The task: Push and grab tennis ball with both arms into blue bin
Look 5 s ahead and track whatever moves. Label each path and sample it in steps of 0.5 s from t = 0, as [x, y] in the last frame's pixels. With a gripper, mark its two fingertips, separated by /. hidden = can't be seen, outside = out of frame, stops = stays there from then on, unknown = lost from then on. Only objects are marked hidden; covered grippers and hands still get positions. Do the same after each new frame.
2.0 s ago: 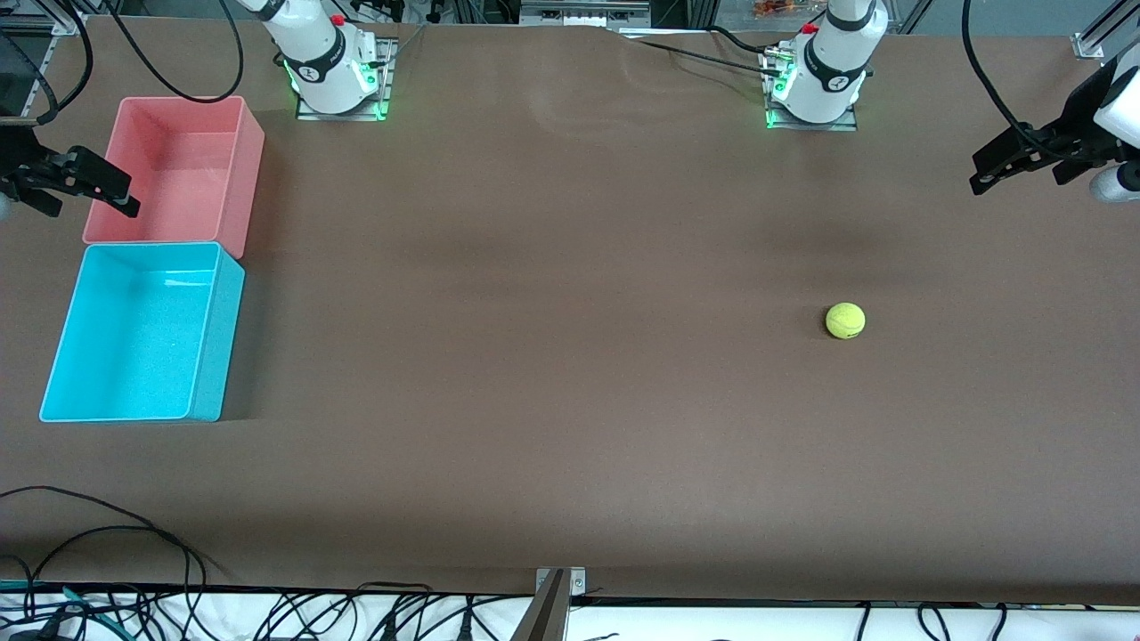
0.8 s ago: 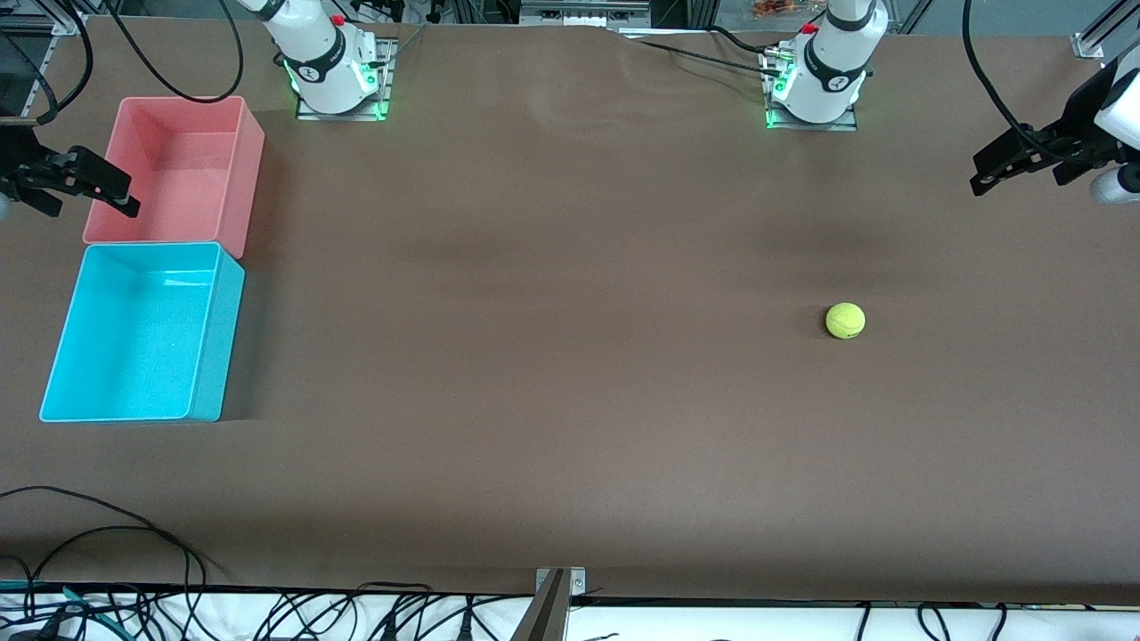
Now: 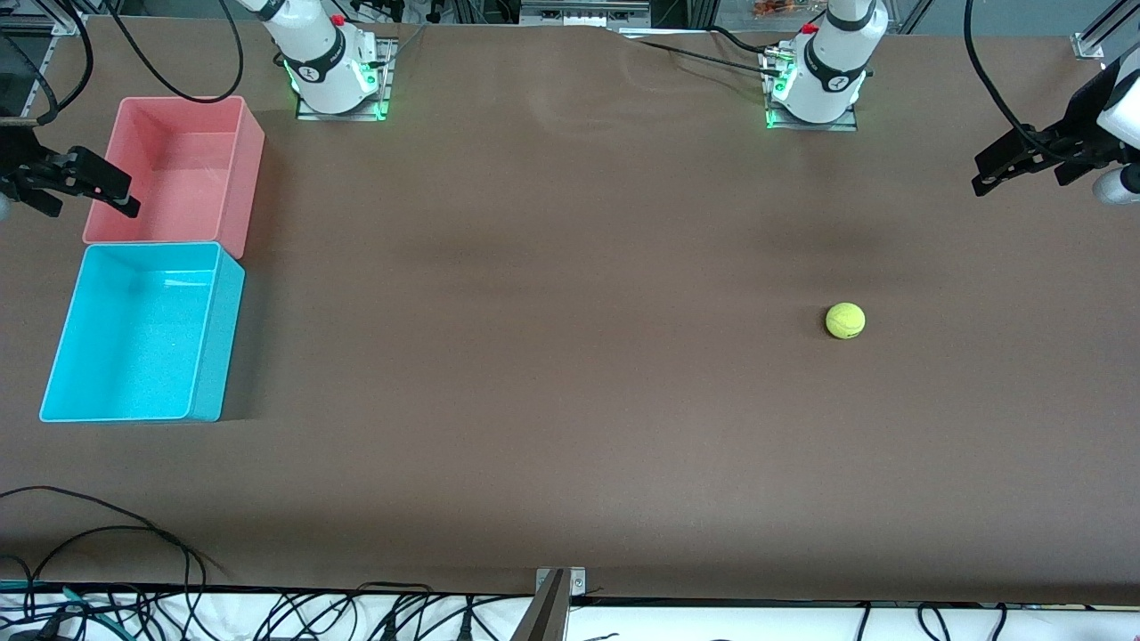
robot's left gripper: [979, 187]/[1055, 178] [979, 187]/[1055, 178] [984, 188]/[1060, 178] [978, 202]/[1050, 191] [951, 221]/[1017, 210] [958, 226]/[1021, 213] [940, 252]/[999, 240] [916, 276]/[969, 265] [916, 276]/[949, 277] [927, 277]/[928, 278] [926, 287]/[927, 287]

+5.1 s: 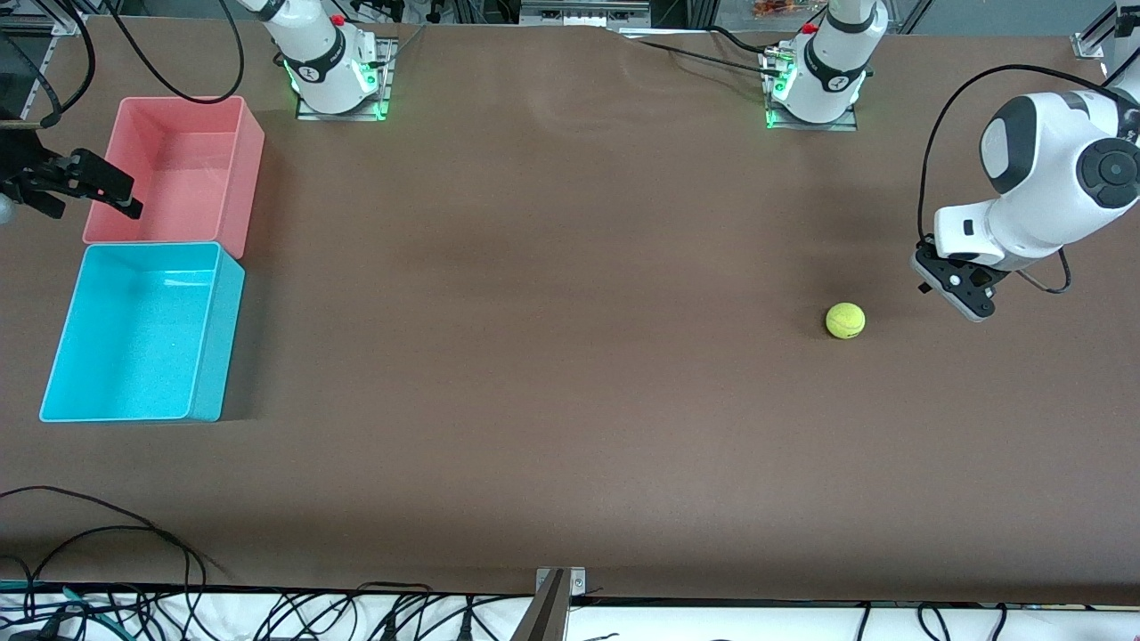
robot's left gripper: [925, 287]/[926, 287] [924, 302]/[924, 302] [913, 313]/[913, 314] [901, 310]/[901, 311] [883, 309]/[883, 310] [879, 309]/[879, 309] [875, 312]/[875, 312] [875, 315]/[875, 316] stops

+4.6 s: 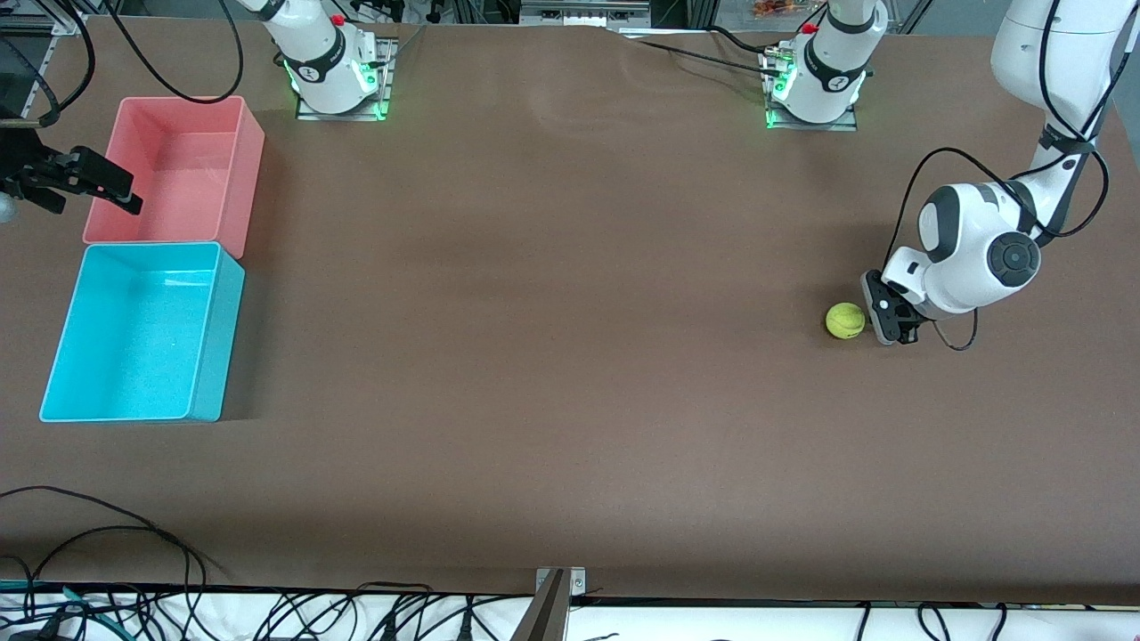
yellow tennis ball: [844, 320] [844, 320] [844, 320] [826, 317] [737, 301] [619, 276] [532, 260] [449, 244] [365, 229] [320, 225] [278, 221]
robot's left gripper: [875, 320]/[875, 320] [870, 323]/[870, 323] [871, 323]/[871, 323] [867, 328]/[867, 328] [771, 328]/[771, 328] [828, 345]/[830, 347] [886, 329]/[918, 354] [917, 291]/[969, 326] [963, 260]/[1024, 290] [1004, 224]/[1074, 251] [1020, 199]/[1096, 221]
robot's right gripper: [65, 207]/[135, 207] [64, 207]/[135, 207] [62, 207]/[133, 208] [63, 207]/[133, 207] [64, 207]/[135, 207] [65, 207]/[136, 207] [65, 207]/[136, 207] [64, 207]/[135, 207] [92, 223]/[159, 223] [153, 246]/[214, 246] [184, 231]/[242, 232]

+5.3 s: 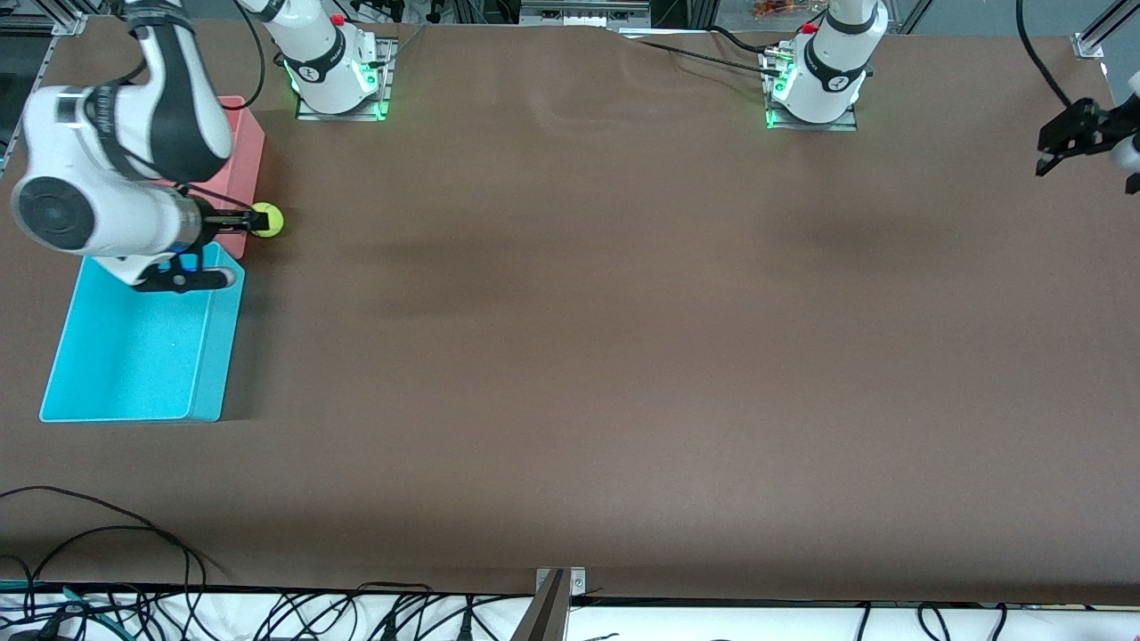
yellow tennis ball: [265, 221] [263, 221] hidden [262, 221] [262, 221] [262, 221] [262, 221] [232, 235] [197, 251] [162, 267] [159, 297]
robot's left gripper: [1042, 168]/[1125, 184] [987, 141]/[1069, 140] [1001, 114]/[1071, 109] [990, 115]/[1062, 111] [973, 139]/[1050, 139] [981, 170]/[1056, 168] [990, 180]/[1063, 176] stops
robot's right gripper: [204, 224]/[261, 223] [222, 213]/[276, 211] [235, 213]/[286, 212] [249, 219]/[297, 218] [244, 221]/[291, 219] [239, 219]/[285, 217] [244, 218]/[279, 217] [241, 225]/[274, 224] [245, 240]/[284, 243] [147, 259]/[189, 265] [143, 293]/[180, 295]

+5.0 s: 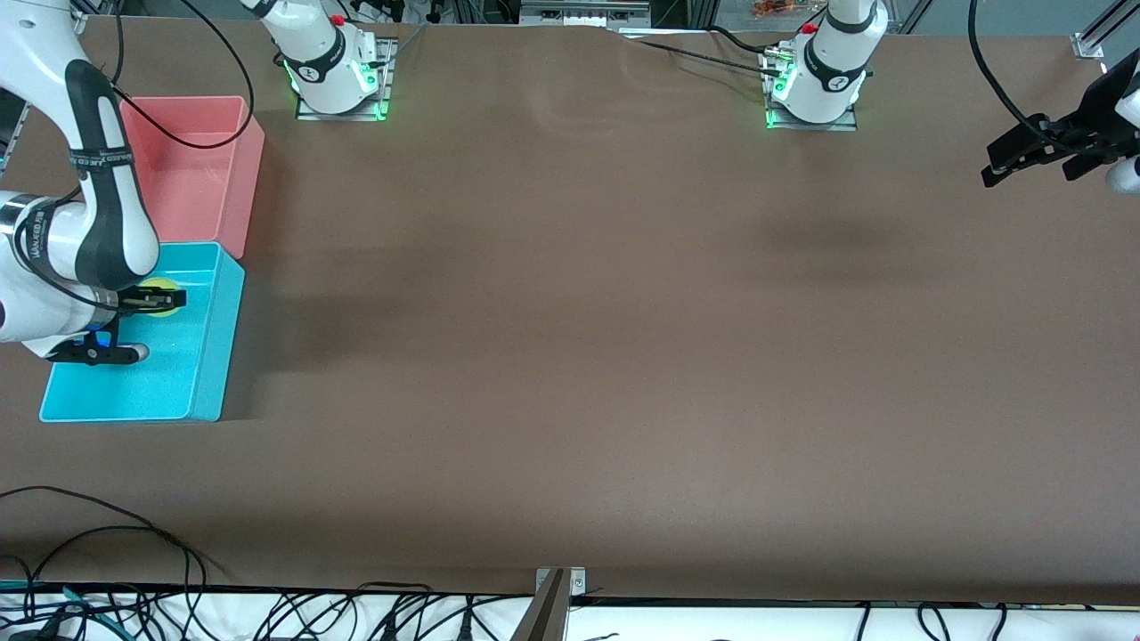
yellow tennis ball: [159, 297] [172, 286] [191, 280] stops
robot's right gripper: [143, 294]/[180, 296] [152, 285]/[186, 279] [177, 282]/[207, 272] [157, 287]/[200, 273] [107, 292]/[157, 277] [118, 309]/[173, 299] [91, 312]/[151, 306] [96, 304]/[155, 297] [50, 300]/[117, 297] [46, 296]/[113, 294] [30, 289]/[100, 287]

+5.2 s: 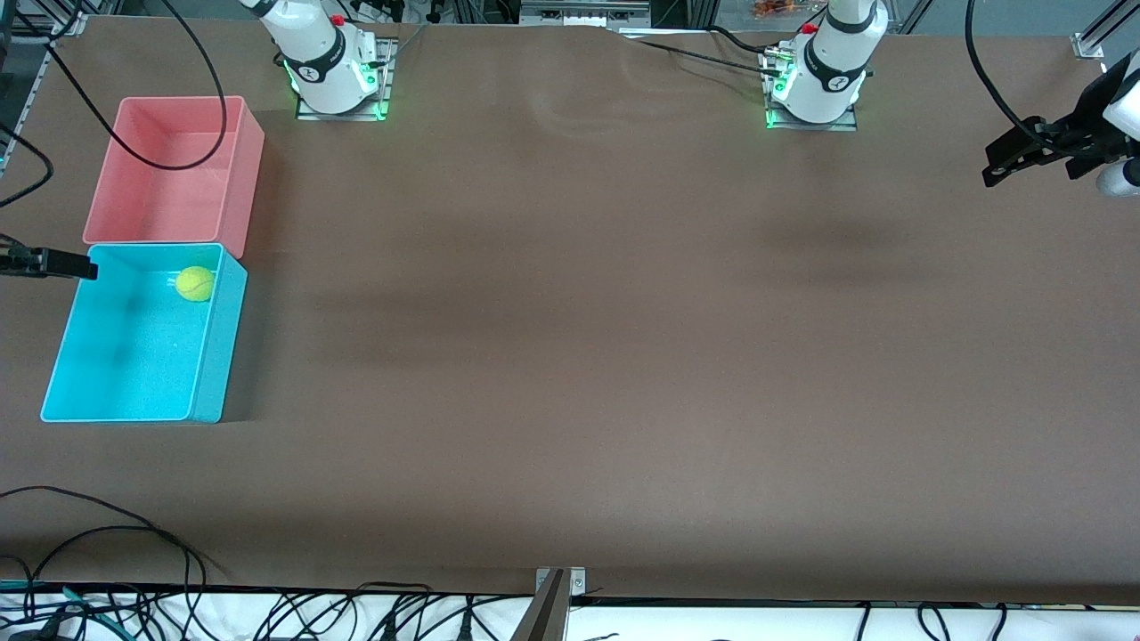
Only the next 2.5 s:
robot's right gripper: [23, 270]/[94, 273] [18, 228]/[92, 236] [51, 208]/[122, 213] [60, 207]/[131, 211] [59, 206]/[130, 210] [56, 213]/[124, 218]

